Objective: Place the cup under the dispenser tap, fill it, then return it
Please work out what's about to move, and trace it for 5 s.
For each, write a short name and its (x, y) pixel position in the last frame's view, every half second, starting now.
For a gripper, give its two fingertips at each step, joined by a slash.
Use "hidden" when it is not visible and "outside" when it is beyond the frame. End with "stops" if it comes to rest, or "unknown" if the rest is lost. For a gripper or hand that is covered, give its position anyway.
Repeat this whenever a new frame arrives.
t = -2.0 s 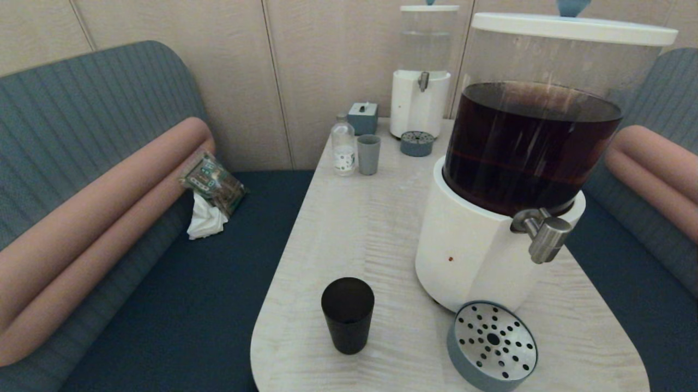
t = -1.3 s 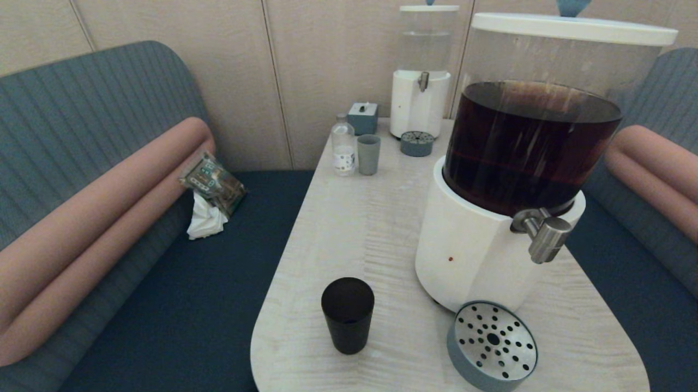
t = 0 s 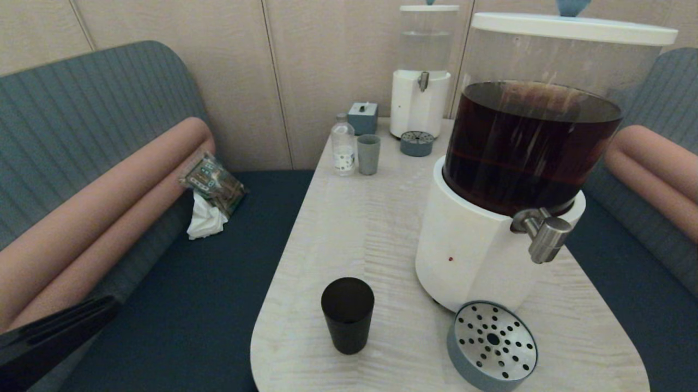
robot's left gripper: (110, 296)/(111, 297) (195, 254)/(196, 255) (229, 256)/(243, 275) (232, 271)/(256, 304) (261, 305)/(276, 354) (277, 295)/(286, 346) (296, 294)/(303, 346) (305, 296)/(312, 348) (320, 287)/(327, 338) (338, 288)/(348, 340) (347, 284)/(359, 334)

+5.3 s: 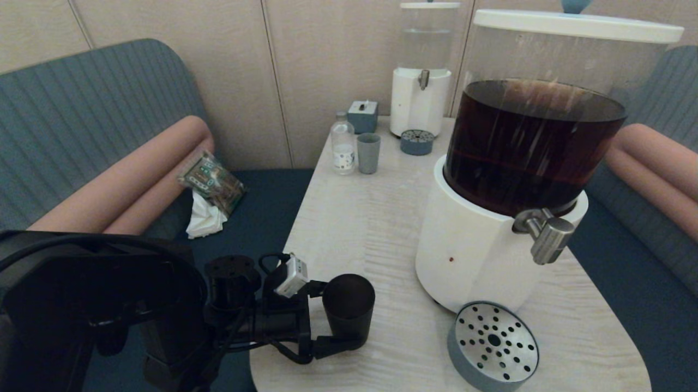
black cup: (349, 310) (347, 305) (351, 303) (372, 301) (418, 287) (473, 281) (489, 299) (492, 307) (493, 306) (497, 308) (501, 310)
robot's left gripper: (348, 286)/(361, 335) (348, 288)/(360, 328) (353, 295)/(362, 324) (372, 295)/(381, 332) (418, 276)/(431, 314) (472, 265)/(493, 299) (481, 289)/(502, 324) (482, 294)/(503, 329) (484, 294)/(504, 327) (489, 292)/(510, 325) (490, 299)/(511, 332)

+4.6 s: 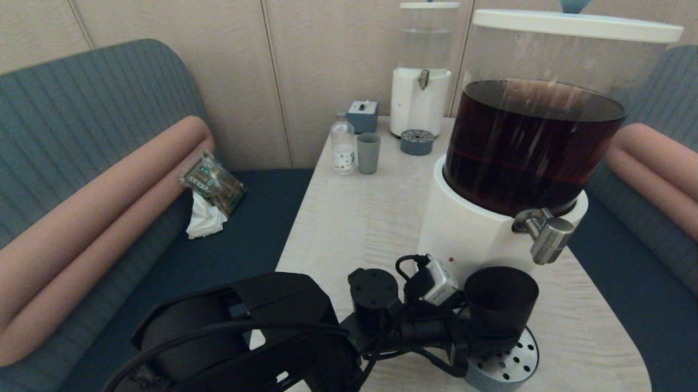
robot's left gripper: (490, 294)/(511, 327) (490, 299)/(510, 333) (484, 298)/(513, 346) (483, 296)/(517, 352) (477, 293)/(514, 351) (469, 298)/(508, 359) (459, 306)/(499, 373) (453, 309)/(493, 380) (466, 332)/(473, 344) (473, 331)/(474, 332) (477, 326)/(478, 327)

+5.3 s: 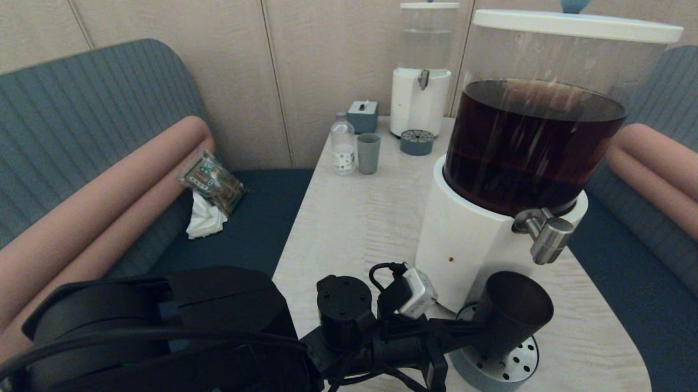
robot's left gripper: (479, 324)/(480, 325) (481, 324)/(482, 325) (477, 329)/(477, 330) (432, 309)/(433, 310) (253, 196)/(254, 197) (84, 164)/(85, 164) outside outside outside outside outside

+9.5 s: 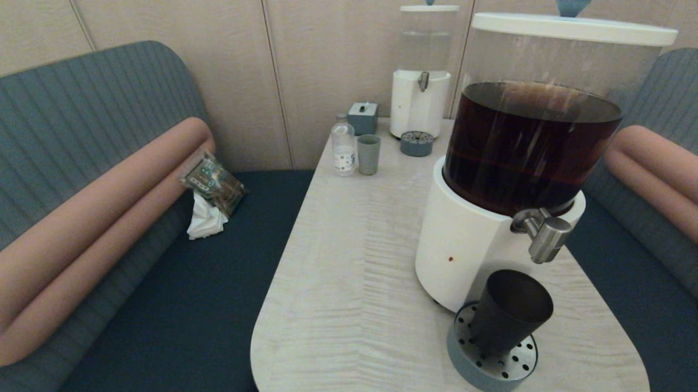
robot's right gripper: outside outside outside outside outside outside (688, 222)/(689, 222) (611, 205)/(612, 204) (584, 209)/(585, 209) (578, 213)/(579, 213) (573, 213)/(574, 213)

